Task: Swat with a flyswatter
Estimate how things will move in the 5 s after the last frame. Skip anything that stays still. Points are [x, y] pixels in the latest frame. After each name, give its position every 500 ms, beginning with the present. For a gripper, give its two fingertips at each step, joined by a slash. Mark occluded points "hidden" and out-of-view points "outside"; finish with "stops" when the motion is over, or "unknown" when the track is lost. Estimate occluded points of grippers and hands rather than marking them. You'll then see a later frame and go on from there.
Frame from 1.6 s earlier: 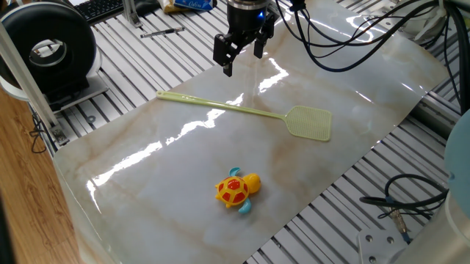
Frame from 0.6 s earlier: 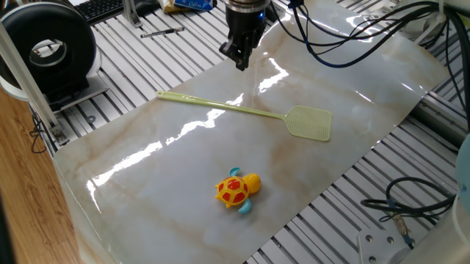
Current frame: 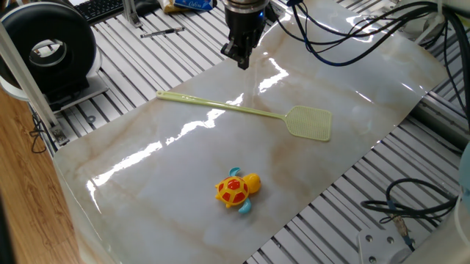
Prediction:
gripper: [241, 67]/[244, 65] [239, 70]/[242, 66] [231, 74]/[242, 59] [221, 82]/[231, 65] [223, 84]/[234, 64] [212, 89]/[224, 70] [216, 89]/[228, 71] [210, 96]/[221, 77] [216, 91]/[227, 73] [214, 91]/[225, 73] [209, 90]/[220, 73]

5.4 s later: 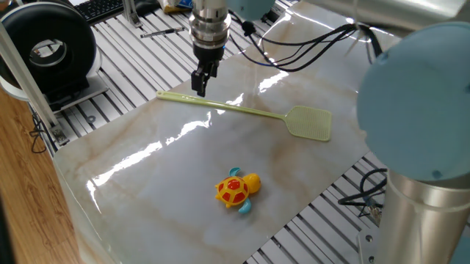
gripper: [201, 93]/[212, 76] [198, 96]/[209, 79] [195, 102]/[206, 85] [193, 103]/[203, 87] [189, 103]/[199, 89] [186, 103]/[196, 90] [187, 105]/[195, 93] [188, 106]/[195, 95] [192, 100]/[192, 99] [198, 92]/[198, 92] [196, 88]/[196, 88]

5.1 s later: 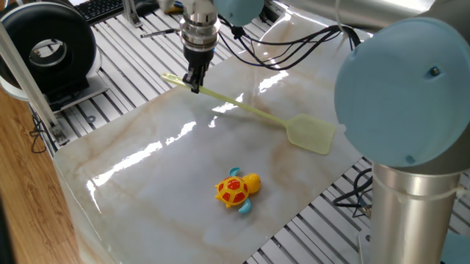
light green flyswatter: [254, 111] [257, 113] [258, 113] [271, 116] [272, 116] [262, 113] [263, 117] [271, 121] [266, 120] [251, 116] [242, 109]
gripper: [196, 88]/[196, 88] [198, 89]/[198, 88] [202, 86]/[202, 86] [215, 87]/[216, 86] [217, 85]/[217, 85] [203, 85]/[203, 84] [207, 87]/[208, 87] [215, 88]/[215, 87] [214, 87]/[214, 87] [197, 85]/[197, 85] [185, 82]/[185, 81]

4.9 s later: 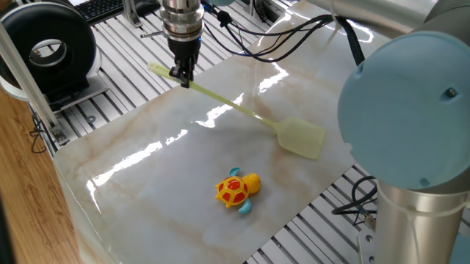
light green flyswatter: [242, 110] [242, 104] [242, 103] [239, 102] [236, 101] [239, 100] [244, 100] [247, 102] [241, 104] [252, 104] [250, 105]
gripper: [188, 83]/[188, 83] [185, 81]/[185, 80] [186, 80]/[186, 80] [184, 81]/[184, 80] [181, 81]/[182, 79] [178, 79]/[178, 78] [182, 79]/[182, 78] [192, 79]/[192, 79] [184, 82]/[184, 82] [194, 83]/[194, 83] [195, 82]/[195, 82]

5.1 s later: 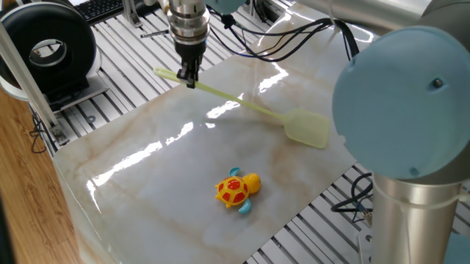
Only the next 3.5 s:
light green flyswatter: [248, 106] [252, 106] [254, 106] [251, 108] [258, 109] [260, 113] [262, 116] [262, 118]
gripper: [192, 83]/[192, 83] [197, 82]/[197, 82] [196, 83]/[196, 83] [195, 85]/[195, 85] [200, 92]/[203, 85] [197, 99]/[206, 80] [201, 84]/[201, 84] [199, 85]/[199, 85]

